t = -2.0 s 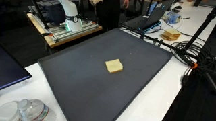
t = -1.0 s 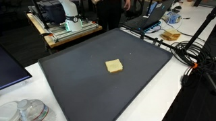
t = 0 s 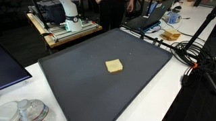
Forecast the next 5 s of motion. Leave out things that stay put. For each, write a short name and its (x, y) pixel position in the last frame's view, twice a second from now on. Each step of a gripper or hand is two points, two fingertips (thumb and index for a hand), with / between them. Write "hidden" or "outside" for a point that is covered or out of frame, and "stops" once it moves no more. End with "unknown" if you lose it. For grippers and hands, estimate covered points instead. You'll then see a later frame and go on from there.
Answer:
human hand on the right: (127, 9)/(129, 12) outside outside outside outside outside outside outside (123, 11)/(125, 14) (128, 6)/(129, 8) (127, 8)/(128, 10)
human hand on the left: (101, 1)/(98, 3) outside outside outside outside outside outside outside outside (109, 2)/(106, 5) outside

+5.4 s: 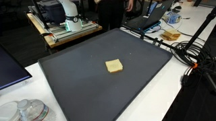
human hand on the right: (126, 9)/(128, 11) outside outside outside (126, 5)/(126, 7) outside outside (122, 6)/(124, 8) (122, 6)/(123, 8) (122, 6)/(123, 8) outside
human hand on the left: outside outside outside outside (101, 0)/(98, 2) outside outside outside outside (106, 1)/(103, 2) outside
gripper: outside outside (116, 16)/(119, 16) (123, 28)/(126, 28) (126, 36)/(129, 37) (127, 38)/(129, 38) (128, 42)/(130, 42) (128, 47)/(131, 48) (130, 53)/(133, 54) (127, 60)/(130, 60) (123, 64)/(127, 63)

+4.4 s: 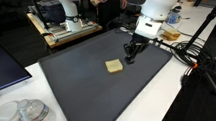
human hand on the right: (122, 6)/(123, 8) outside outside outside outside (120, 6)/(121, 9) (119, 7)/(120, 9) (118, 7)/(119, 10) (118, 7)/(118, 10) (118, 7)/(119, 9) (120, 6)/(120, 9)
gripper: (128, 59)/(131, 59) (124, 63)/(127, 62) (124, 66)/(127, 64) (123, 66)/(126, 65) (115, 71)/(118, 69) (110, 74)/(113, 72) (108, 69)/(111, 67) (101, 62)/(104, 61) (100, 55)/(103, 54) (103, 50)/(106, 49) (109, 46)/(112, 45)

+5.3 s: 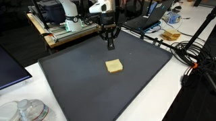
gripper: (109, 46)/(112, 45) (119, 42)/(122, 42) (120, 48)/(123, 47) (118, 53)/(120, 52) (118, 55)/(120, 54) (117, 56)/(119, 55) (117, 57)/(118, 55) (117, 57)/(118, 56) (116, 58)/(118, 57) stops

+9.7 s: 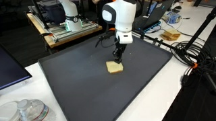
gripper: (117, 60)/(119, 59) (121, 55)/(123, 54) (125, 49)/(127, 48) (124, 46)/(126, 46) (122, 49)/(124, 49) (124, 52)/(126, 52) (127, 52)/(129, 52) (129, 54)/(131, 53) (126, 58)/(128, 56) (125, 60)/(127, 58) (123, 63)/(125, 60)

